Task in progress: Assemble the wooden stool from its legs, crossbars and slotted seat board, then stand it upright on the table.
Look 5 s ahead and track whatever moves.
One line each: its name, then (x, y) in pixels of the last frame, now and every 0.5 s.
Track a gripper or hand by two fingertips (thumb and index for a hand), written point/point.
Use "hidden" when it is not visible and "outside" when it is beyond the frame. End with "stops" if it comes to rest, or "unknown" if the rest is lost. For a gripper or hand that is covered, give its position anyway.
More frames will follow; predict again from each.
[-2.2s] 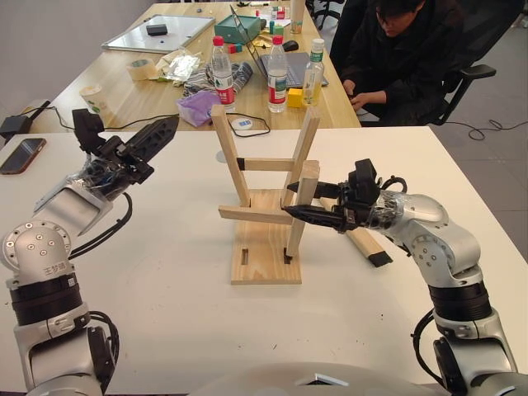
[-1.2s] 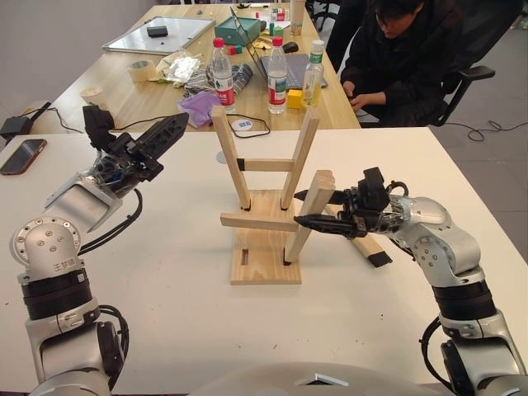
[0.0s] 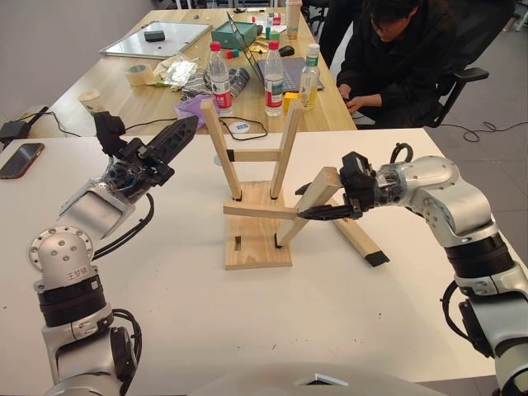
left gripper: (198, 116)/(193, 116) (203, 131)/(198, 131) (203, 159)/(188, 163) (220, 202)/(201, 199) (211, 186)/(191, 185) (202, 171)/(183, 172) (200, 165)/(182, 166) (202, 164)/(184, 166) (200, 173)/(182, 175) (171, 172)/(147, 175) (167, 163)/(143, 166)
right gripper: (298, 215)/(295, 193) (302, 208)/(298, 189) (298, 216)/(293, 196) (296, 218)/(292, 196) (297, 187)/(292, 163) (307, 105)/(300, 84) (289, 97)/(288, 87) (274, 134)/(278, 132) (350, 51)/(355, 43) (354, 235)/(371, 227) (353, 248)/(368, 240)

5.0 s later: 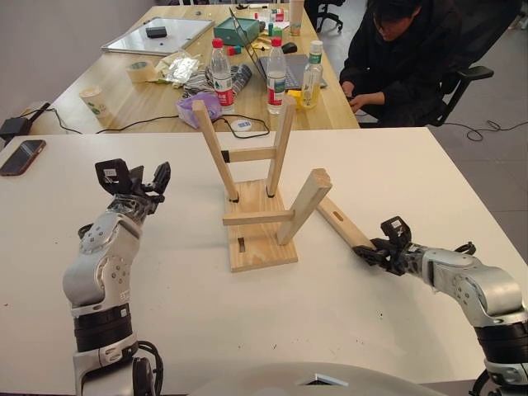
wooden leg with black-taped tip: (346, 228) (331, 32) (263, 51) (237, 73) (216, 76) (142, 99) (134, 145) (177, 190) (190, 196) (198, 200) (194, 209)
left gripper: (167, 163)/(143, 166) (158, 26)/(160, 28) (163, 0)/(215, 1) (169, 0)/(203, 4) (146, 0)/(179, 3) (94, 20)/(109, 18) (132, 112)/(126, 102) (173, 163)/(163, 156) (186, 170)/(177, 163) (199, 180)/(190, 169) (199, 198)/(191, 183)
right gripper: (353, 248)/(368, 240) (335, 81)/(355, 70) (298, 121)/(304, 91) (289, 149)/(293, 119) (288, 160)/(289, 129) (289, 195)/(282, 154) (296, 181)/(291, 135) (299, 179)/(294, 134) (304, 183)/(296, 139) stops

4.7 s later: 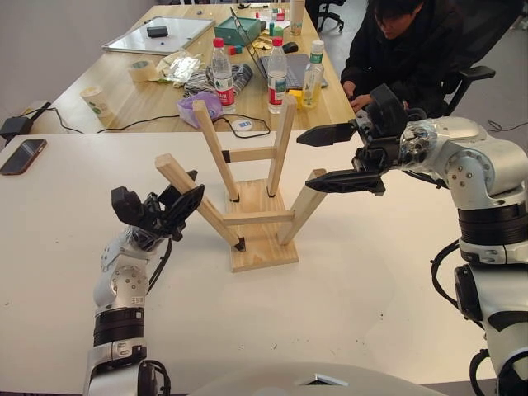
slotted wooden seat board: (262, 224) (264, 224) (278, 219) (279, 218) (280, 216) (283, 214) (284, 209) (285, 206) stops
wooden leg with black-taped tip: (216, 151) (220, 152) (233, 149) (234, 149) (236, 147) (239, 144) (241, 139) (244, 136) (249, 136) (256, 135) (259, 134)
wooden leg with black-taped tip: (281, 146) (284, 147) (294, 141) (295, 140) (297, 138) (300, 136) (301, 132) (303, 131) (307, 133) (314, 134) (318, 134)
wooden crossbar with black tape: (250, 153) (253, 155) (265, 150) (266, 150) (268, 148) (271, 145) (273, 142) (274, 139) (279, 140) (285, 140) (288, 139)
wooden leg with black-taped tip: (306, 205) (308, 206) (329, 195) (332, 193) (332, 192) (334, 190) (334, 186) (333, 184) (334, 186) stops
plain wooden crossbar: (260, 218) (262, 218) (288, 209) (291, 208) (290, 206) (290, 204) (290, 198) (289, 194) stops
wooden leg with black-taped tip: (200, 201) (191, 215) (211, 218) (220, 212) (229, 206) (238, 200) (242, 195) (242, 191) (244, 185) (245, 176) (249, 179)
left gripper: (204, 185)/(196, 171) (196, 206)/(187, 191) (215, 219)/(209, 202) (228, 216)/(222, 197) (239, 213)/(234, 192) (250, 208)/(244, 186) (254, 202)/(249, 182) (254, 198)/(249, 178) (255, 195)/(251, 176) (259, 191)/(254, 172) (267, 186)/(261, 169)
right gripper: (305, 183)/(296, 140) (305, 183)/(297, 139) (306, 180)/(299, 137) (305, 183)/(300, 139) (303, 187)/(300, 142) (311, 155)/(308, 116) (328, 73)/(335, 54) (309, 105)/(336, 91) (310, 111)/(338, 96) stops

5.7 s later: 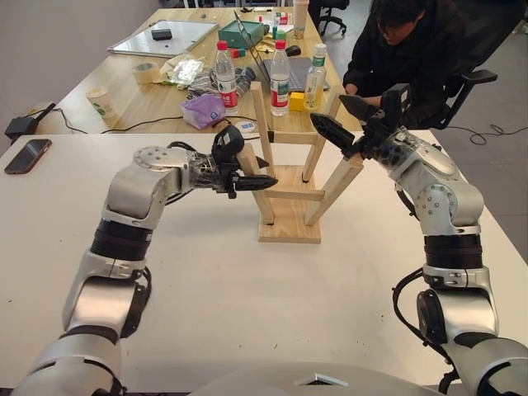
slotted wooden seat board: (290, 204) (281, 208) (279, 209) (280, 211) (280, 213) (279, 223) (289, 237) (295, 234) (295, 234) (285, 243) (284, 243)
wooden leg with black-taped tip: (263, 132) (256, 132) (254, 133) (262, 133) (268, 134) (275, 140) (313, 153) (323, 154) (323, 154) (327, 167) (328, 169)
wooden leg with black-taped tip: (323, 134) (318, 136) (316, 137) (324, 141) (330, 144) (337, 157) (362, 192) (370, 199) (370, 199) (354, 224) (352, 227)
wooden crossbar with black tape: (293, 138) (287, 140) (285, 141) (293, 143) (298, 145) (303, 157) (331, 181) (340, 182) (340, 182) (332, 200) (331, 202)
wooden leg with black-taped tip: (335, 188) (322, 194) (319, 196) (317, 201) (315, 205) (296, 222) (271, 237) (265, 234) (265, 234) (230, 236) (226, 235)
plain wooden crossbar: (293, 194) (280, 199) (277, 200) (276, 202) (275, 203) (260, 211) (252, 211) (252, 204) (252, 204) (238, 207) (237, 206)
wooden leg with black-taped tip: (255, 182) (240, 186) (236, 187) (235, 186) (234, 186) (224, 188) (233, 183) (239, 175) (239, 175) (233, 174) (233, 174)
dark blue smartphone: hidden (351, 98) (351, 98) (351, 98) (351, 98) (351, 98) (351, 98) hidden (351, 98) (351, 98) (364, 87)
left gripper: (278, 181)/(269, 164) (240, 113)/(224, 100) (246, 37)/(234, 34) (209, 35)/(199, 38) (195, 131)/(187, 133) (232, 243)/(227, 240) (243, 247)/(239, 244) (219, 211)/(214, 209) (243, 210)/(233, 205) (246, 226)/(239, 211) (246, 218)/(241, 206)
right gripper: (310, 115)/(339, 97) (295, 117)/(316, 108) (332, 24)/(353, 22) (347, 28)/(362, 25) (331, 102)/(338, 97) (293, 197)/(296, 191) (273, 229)/(275, 223) (279, 101)/(283, 97) (366, 148)/(377, 135) (337, 252)/(335, 212) (327, 229)/(329, 202)
hand on the left: (354, 97)/(349, 100) (351, 95)/(346, 97) (351, 93)/(346, 95) (351, 93)/(346, 95) (351, 93)/(346, 96) (351, 94)/(346, 96) (350, 95)/(346, 97) (351, 93)/(346, 96) (351, 92)/(346, 94) (351, 92)/(346, 95) (328, 61)/(322, 59)
hand on the right: (353, 106)/(356, 112) (349, 103)/(353, 110) (350, 102)/(354, 109) (350, 101)/(353, 109) (350, 101)/(353, 109) (350, 102)/(353, 109) (349, 103)/(353, 109) outside (351, 101)/(354, 108) (350, 101)/(353, 109) (366, 89)/(368, 97)

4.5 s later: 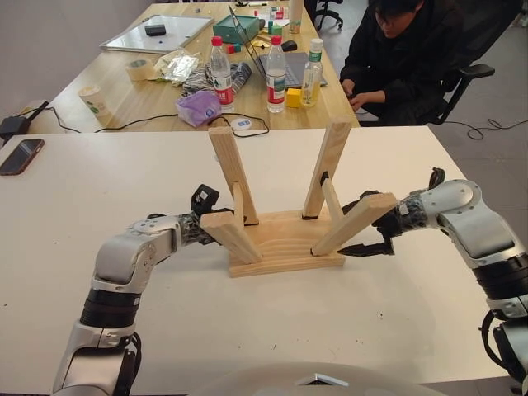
slotted wooden seat board: (285, 243) (284, 243) (283, 243) (280, 241) (278, 224) (277, 213) (277, 213) (277, 213) (270, 188) (261, 156) (252, 125)
wooden leg with black-taped tip: (327, 167) (328, 169) (328, 170) (325, 171) (316, 173) (311, 173) (311, 173) (311, 173) (308, 166) (303, 157) (299, 148)
wooden leg with black-taped tip: (354, 224) (352, 227) (350, 230) (342, 193) (324, 162) (314, 151) (314, 151) (314, 151) (309, 162) (302, 175) (296, 188)
wooden crossbar with black tape: (332, 200) (331, 202) (330, 203) (328, 186) (319, 167) (314, 158) (314, 158) (314, 158) hidden hidden hidden
wooden leg with black-taped tip: (230, 236) (226, 235) (223, 234) (226, 192) (232, 162) (234, 153) (234, 153) (234, 153) (228, 162) (220, 173) (213, 184)
plain wooden crossbar: (238, 207) (237, 206) (236, 205) (239, 185) (238, 167) (236, 160) (236, 160) (236, 160) (232, 160) (227, 160) (223, 160)
wooden leg with black-taped tip: (233, 174) (233, 174) (233, 173) (243, 169) (242, 172) (238, 175) (238, 175) (238, 175) (235, 166) (231, 156) (227, 145)
dark blue smartphone: (351, 98) (364, 87) (377, 77) (385, 86) (379, 89) (365, 95) hidden hidden hidden hidden hidden
left gripper: (246, 226)/(239, 211) (246, 218)/(241, 206) (247, 210)/(243, 201) (249, 202)/(244, 197) (244, 200)/(239, 197) (210, 200)/(199, 194) (220, 215)/(210, 200) (234, 220)/(226, 206) (216, 187)/(207, 179) (191, 146)/(180, 143) (166, 104)/(153, 107)
right gripper: (337, 252)/(335, 212) (327, 229)/(329, 202) (317, 207)/(323, 192) (316, 202)/(322, 195) (317, 204)/(322, 199) (346, 182)/(355, 178) (342, 208)/(348, 196) (323, 218)/(329, 205) (329, 190)/(334, 175) (341, 154)/(345, 136) (353, 118)/(356, 97)
hand on the left: (351, 92)/(346, 95) (328, 61)/(322, 59) (305, 30)/(298, 23) (297, 37)/(288, 35) (292, 38)/(283, 39) (293, 38)/(283, 39) (296, 43)/(284, 41) stops
hand on the right: (350, 101)/(353, 109) (366, 89)/(368, 97) (382, 78)/(384, 84) (390, 88)/(392, 95) (383, 88)/(383, 98) (370, 92)/(368, 102) (353, 100)/(354, 108) (350, 101)/(351, 109) stops

